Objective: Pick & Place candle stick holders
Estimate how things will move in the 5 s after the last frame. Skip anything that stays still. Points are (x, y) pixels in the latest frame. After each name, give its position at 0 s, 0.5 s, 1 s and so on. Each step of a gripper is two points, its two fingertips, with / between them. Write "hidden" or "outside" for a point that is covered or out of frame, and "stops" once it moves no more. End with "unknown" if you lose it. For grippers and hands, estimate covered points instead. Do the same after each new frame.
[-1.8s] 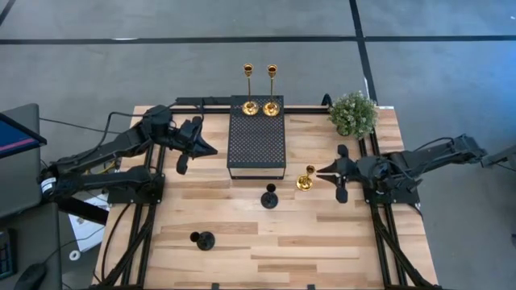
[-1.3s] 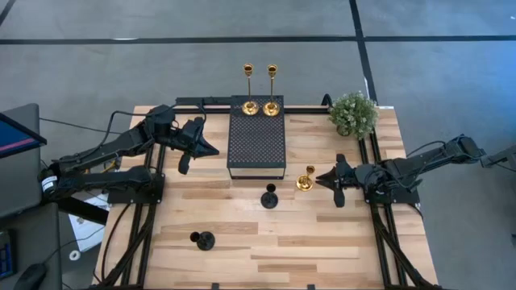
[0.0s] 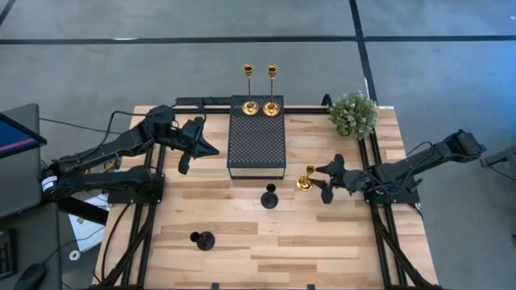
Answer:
short gold candlestick holder: (306, 179) (306, 179) (306, 176) (308, 174) (311, 159) (299, 148) (289, 139) (281, 130) (273, 122) stops
robot's right gripper: (309, 179)/(313, 170) (304, 176)/(307, 169) (305, 173)/(305, 172) (304, 172)/(304, 172) (310, 154)/(310, 154) (297, 146)/(297, 146) (287, 133)/(287, 133) (276, 124)/(276, 124) (270, 119)/(270, 119) stops

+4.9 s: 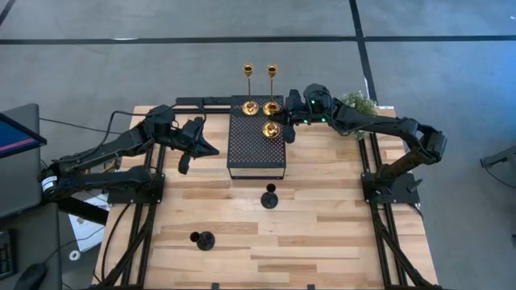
short gold candlestick holder: (272, 121) (272, 123) (271, 130) (266, 137) (268, 139) stops
robot's right gripper: (268, 117)/(268, 117) (269, 119)/(269, 119) (267, 127)/(267, 127) (262, 136)/(262, 136) (266, 136)/(266, 136) (266, 142)/(267, 137) (284, 141)/(285, 134) (312, 160)/(312, 154) (307, 175)/(307, 170) (295, 189)/(294, 183) (282, 195)/(281, 189)

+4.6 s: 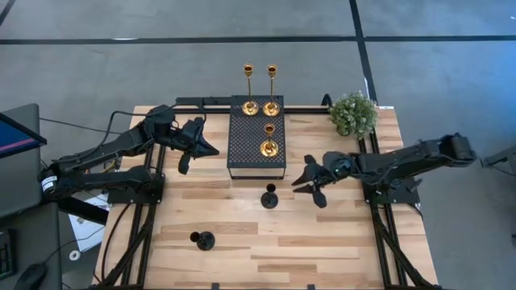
black candlestick holder: (269, 197) (269, 197) (269, 197) (269, 198) (269, 198) (271, 202) (285, 189) (284, 166) (282, 141) (279, 117) (274, 116)
robot's right gripper: (293, 191)/(292, 186) (281, 195)/(280, 190) (270, 197)/(269, 192) (270, 202)/(269, 197) (269, 200)/(269, 196) (270, 199)/(270, 199) (285, 186)/(285, 186) (300, 150)/(300, 150) (290, 126)/(290, 126) (279, 112)/(279, 112) (271, 112)/(271, 112)

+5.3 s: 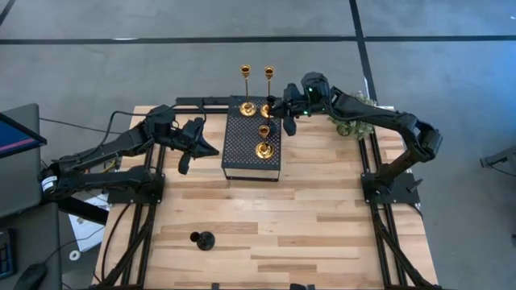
black candlestick holder: (270, 116) (268, 115) (267, 115) (265, 113) (262, 114) (258, 116) stops
robot's right gripper: (268, 113)/(268, 113) (267, 112)/(267, 112) (266, 111)/(266, 111) (266, 110)/(266, 110) (264, 109)/(264, 109) (258, 113)/(258, 113) (257, 112)/(257, 112) (257, 110)/(257, 110) (254, 112)/(254, 112) stops

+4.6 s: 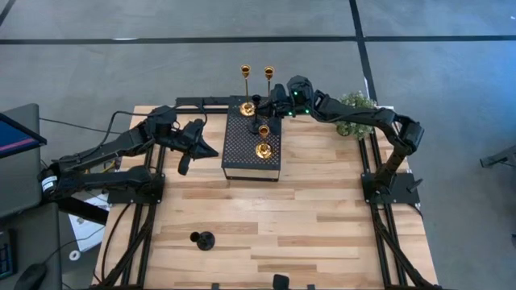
robot's left gripper: (217, 154)/(217, 154) (217, 154)/(217, 154) (217, 154)/(216, 154) (217, 154)/(216, 154) (217, 154)/(216, 154) (217, 154)/(216, 154) (217, 154)/(216, 154) (217, 154)/(216, 154) (217, 158)/(217, 158) (217, 159)/(217, 159) (197, 171)/(197, 171)
robot's right gripper: (255, 111)/(255, 111) (256, 115)/(257, 109) (263, 112)/(264, 107) (286, 120)/(287, 114) (298, 142)/(298, 136) (290, 167)/(290, 163) (281, 179)/(281, 179) (272, 178)/(272, 178) (273, 173)/(273, 173) (272, 175)/(272, 175) (282, 169)/(282, 169)

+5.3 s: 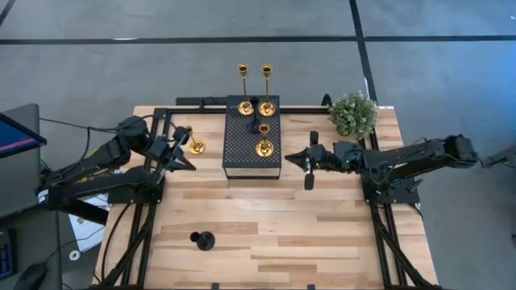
robot's left gripper: (195, 168)/(195, 168) (203, 157)/(203, 157) (190, 152)/(190, 152) (201, 151)/(201, 151) stops
robot's right gripper: (285, 158)/(285, 158) (287, 152)/(287, 152) (286, 151)/(286, 151) (286, 147)/(286, 147) (277, 145)/(277, 145) (264, 147)/(265, 142) (264, 147)/(268, 137) (264, 143)/(267, 136) (264, 143)/(267, 136) (264, 143)/(266, 136) (260, 142)/(263, 136)

